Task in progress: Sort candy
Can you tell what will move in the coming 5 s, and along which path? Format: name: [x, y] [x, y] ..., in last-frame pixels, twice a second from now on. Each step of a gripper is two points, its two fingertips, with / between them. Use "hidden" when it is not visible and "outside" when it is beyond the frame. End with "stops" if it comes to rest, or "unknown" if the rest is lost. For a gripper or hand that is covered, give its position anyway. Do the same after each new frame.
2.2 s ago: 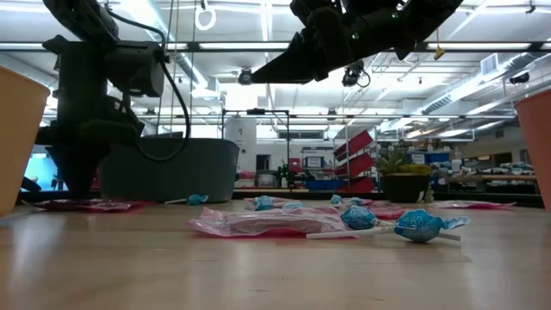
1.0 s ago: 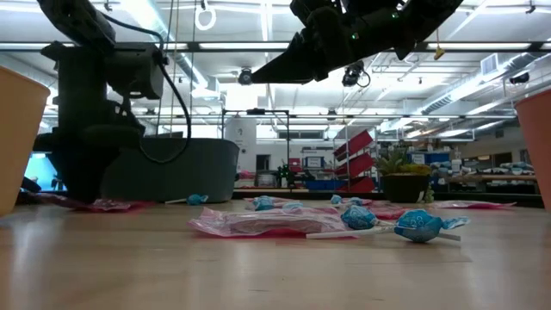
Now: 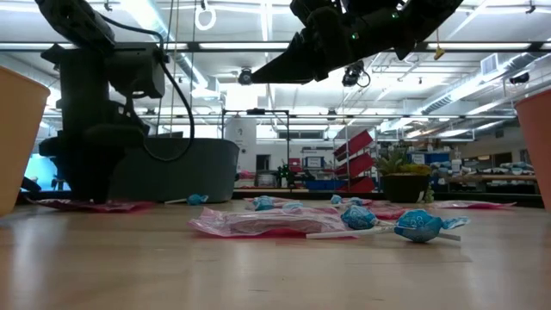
pink wrapped candy packet: [69, 205] [71, 205] [70, 205] [70, 205] [71, 205] [77, 203] [102, 181] [156, 131] [210, 80] [287, 22] [351, 8]
robot's left gripper: [87, 204]/[102, 205] [92, 204]/[99, 205] [104, 203]/[104, 203] [99, 199]/[103, 199] [88, 203]/[98, 205] [86, 211]/[96, 213] [97, 206]/[98, 206] [108, 177]/[109, 178] [220, 89]/[220, 89] outside outside
robot's right gripper: [253, 78]/[253, 78] [253, 78]/[253, 78] [253, 78]/[253, 78] [253, 78]/[253, 78] [253, 78]/[253, 78] [253, 78]/[253, 78] [253, 77]/[253, 77] [277, 33]/[277, 33] outside outside outside

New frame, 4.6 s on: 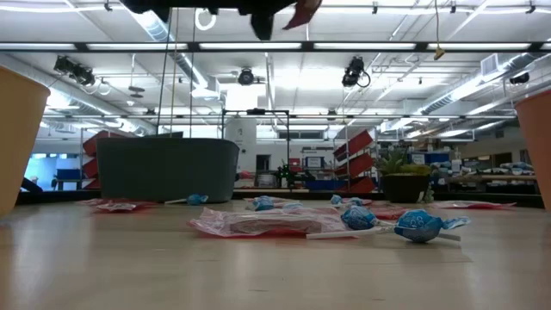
pink wrapped candy packet: [303, 10] [362, 7] [386, 9] [367, 13] [362, 18] [363, 15] [365, 13] [363, 12] [365, 13] [391, 26] [438, 35]
robot's right gripper: outside outside outside [403, 3]/[403, 3] outside [362, 13]/[372, 19] [366, 16]/[367, 17] [366, 17]/[366, 17] [367, 17]/[367, 17] [394, 36]/[394, 36] [457, 43]/[457, 44]

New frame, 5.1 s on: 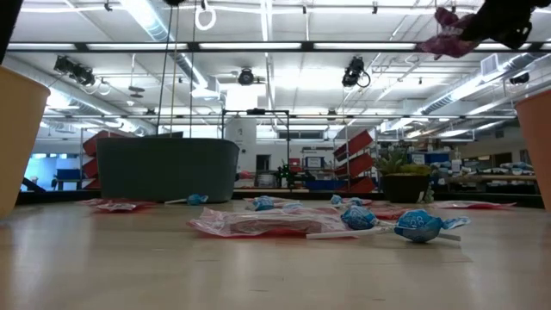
pink wrapped candy packet: [449, 37] [512, 27] hidden hidden hidden hidden hidden hidden hidden hidden hidden
robot's left gripper: outside outside outside outside outside outside outside [145, 18]/outside [141, 33]/[125, 12] [149, 26]/[123, 2] outside
robot's right gripper: [466, 42]/[466, 42] outside outside outside outside outside outside [413, 2]/[406, 19] [364, 36]/[361, 45] [358, 92]/[356, 97] [373, 130]/[372, 131]

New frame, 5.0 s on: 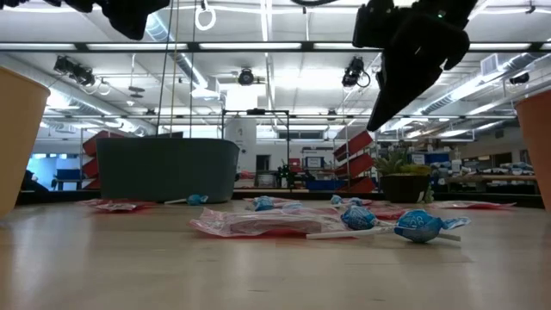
pink wrapped candy packet: [382, 212] [382, 212] [382, 212] [382, 212] [382, 211] [382, 210] [385, 209] [375, 176] [298, 71] [215, 9] hidden
robot's left gripper: outside [177, 6]/outside [177, 8]/outside [177, 8]/outside [177, 9]/outside [177, 14]/outside [177, 14]/outside [177, 13]/outside [176, 14]/outside outside outside
robot's right gripper: [373, 130]/[372, 131] [392, 166]/[388, 165] [407, 190]/[402, 188] [411, 196]/[402, 192] [409, 202]/[400, 197] [419, 234]/[410, 226] [417, 232]/[415, 231] [405, 185]/[405, 185] [311, 33]/[311, 33] outside outside

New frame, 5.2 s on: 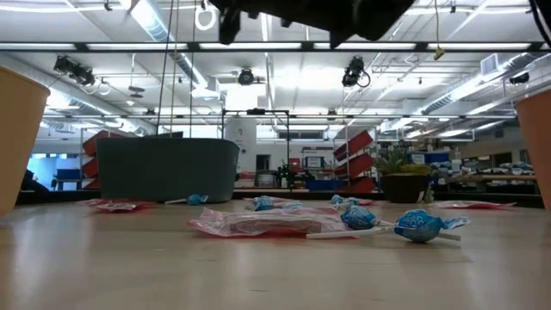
pink wrapped candy packet: hidden hidden hidden [5, 25] [16, 53] [21, 68] [21, 77] hidden hidden hidden hidden
robot's right gripper: outside outside outside outside [26, 15]/[26, 15] [29, 32]/[31, 38] [30, 35]/[36, 50] [33, 45]/[38, 59] [32, 46]/[40, 63] [32, 46]/[40, 63] [44, 19]/[48, 37]

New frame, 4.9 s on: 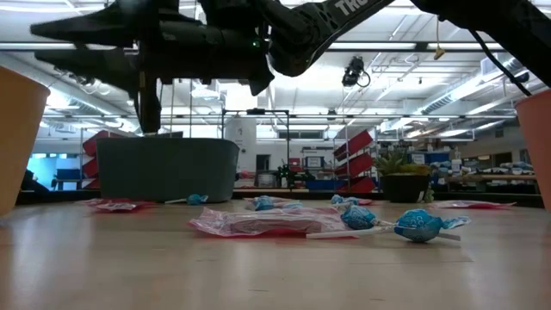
robot's right gripper: [39, 24]/[44, 42] outside/[65, 11] outside outside outside [225, 15]/[224, 20] [276, 87]/[274, 91] [263, 83]/[260, 92] [265, 69]/[264, 87] [273, 60]/[272, 79] [267, 52]/[268, 72]

